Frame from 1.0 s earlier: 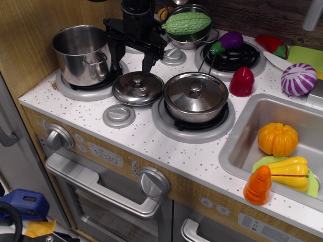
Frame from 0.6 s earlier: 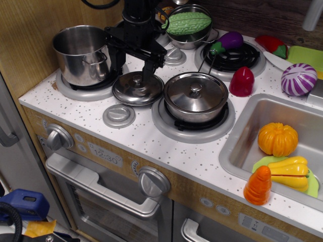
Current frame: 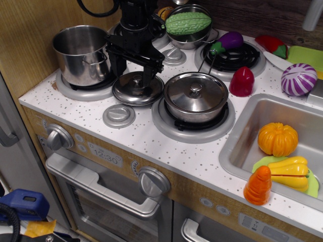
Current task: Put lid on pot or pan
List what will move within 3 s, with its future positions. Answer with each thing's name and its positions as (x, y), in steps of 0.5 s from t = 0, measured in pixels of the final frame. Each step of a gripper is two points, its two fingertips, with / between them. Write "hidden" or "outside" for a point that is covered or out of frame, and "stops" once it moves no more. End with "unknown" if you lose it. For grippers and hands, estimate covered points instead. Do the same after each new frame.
small steel lid: (138, 88) (138, 88) (137, 87) (137, 86) (137, 81) (131, 65) (130, 44)
black robot gripper: (119, 77)/(146, 87) (124, 80)/(143, 87) (129, 83)/(140, 87) (129, 81)/(140, 85) (128, 75)/(139, 79) (122, 59)/(134, 63) (120, 37)/(134, 41)

